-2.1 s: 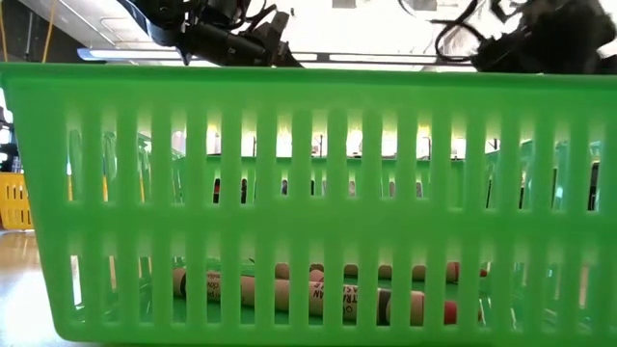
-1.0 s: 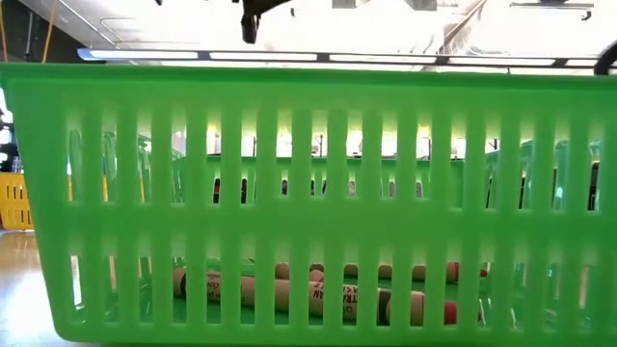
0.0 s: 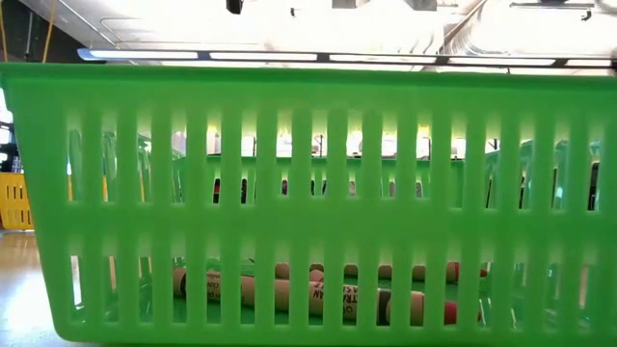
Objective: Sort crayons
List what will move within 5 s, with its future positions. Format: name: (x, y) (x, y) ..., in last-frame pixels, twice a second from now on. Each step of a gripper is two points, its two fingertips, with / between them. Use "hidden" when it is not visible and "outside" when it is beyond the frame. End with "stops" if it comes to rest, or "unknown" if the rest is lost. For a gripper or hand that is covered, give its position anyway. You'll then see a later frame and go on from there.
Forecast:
red crayon: hidden (551, 64) (380, 39) (310, 186) (268, 274) stops
right gripper: outside (565, 64)/(577, 73) (361, 21)/(372, 48) (337, 27)/(346, 71) (326, 54)/(336, 100) (333, 111)/(350, 138) (339, 168)/(365, 176) (339, 197)/(367, 197) (335, 208)/(360, 208) (337, 211)/(356, 211) (298, 159)/(313, 160)

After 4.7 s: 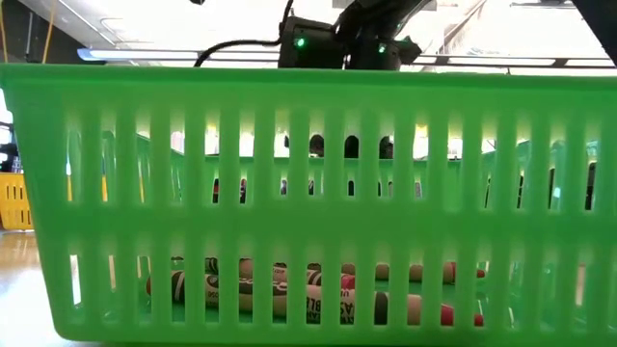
right gripper: (339, 210)/(355, 210) (270, 125)/(285, 127) (174, 123)/(188, 128) (174, 177)/(189, 181) (165, 193)/(185, 197) (182, 194)/(212, 197) (270, 189)/(296, 189) (286, 200)/(314, 200) (298, 213)/(320, 213) (306, 209)/(322, 209) (308, 195)/(323, 195)

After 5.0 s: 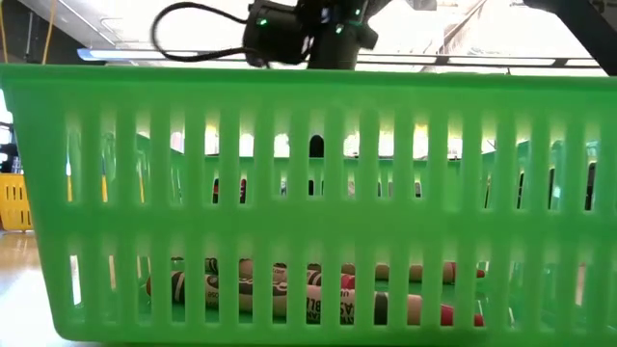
right gripper: (308, 195)/(323, 195) (411, 166)/(426, 166) (506, 183)/(523, 183) outside outside outside outside outside outside outside outside

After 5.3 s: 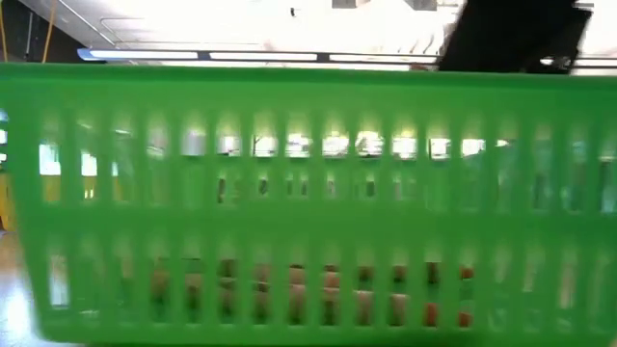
green plastic basket: (310, 204) (266, 202) (222, 200) (228, 201) (235, 202) stops
red crayon: (255, 273) (232, 270) (208, 268) (213, 269) (219, 270) stops
red crayon: hidden hidden (368, 73) (341, 157) (313, 240) (297, 290) stops
right gripper: (434, 111)/(453, 120) (370, 74)/(393, 90) (307, 37)/(333, 60) (317, 60)/(351, 79) (327, 83)/(370, 99) (333, 96)/(381, 111) outside outside outside outside outside

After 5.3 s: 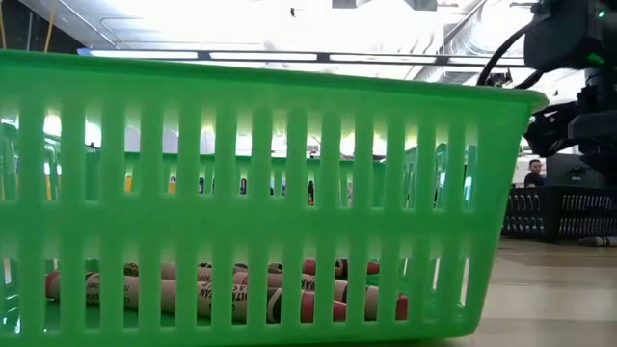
black plastic basket: (559, 213) (552, 213) (546, 212) stops
right gripper: outside outside outside (565, 176)/(576, 177) (502, 176)/(517, 179) (519, 187)/(536, 189) (559, 153)/(575, 156) (582, 133)/(598, 136) outside outside outside

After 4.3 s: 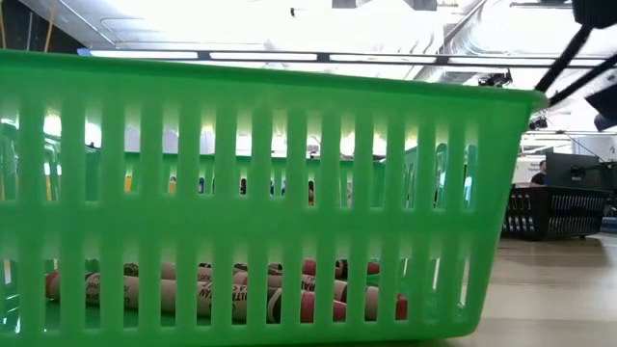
red crayon: hidden hidden hidden hidden (434, 4) hidden (198, 99) (243, 179) (301, 280) stops
right gripper: outside outside outside outside outside outside (179, 64)/(195, 85) (285, 63)/(297, 74) (416, 62)/(424, 60) (461, 80)/(472, 80) (497, 94)/(511, 96)

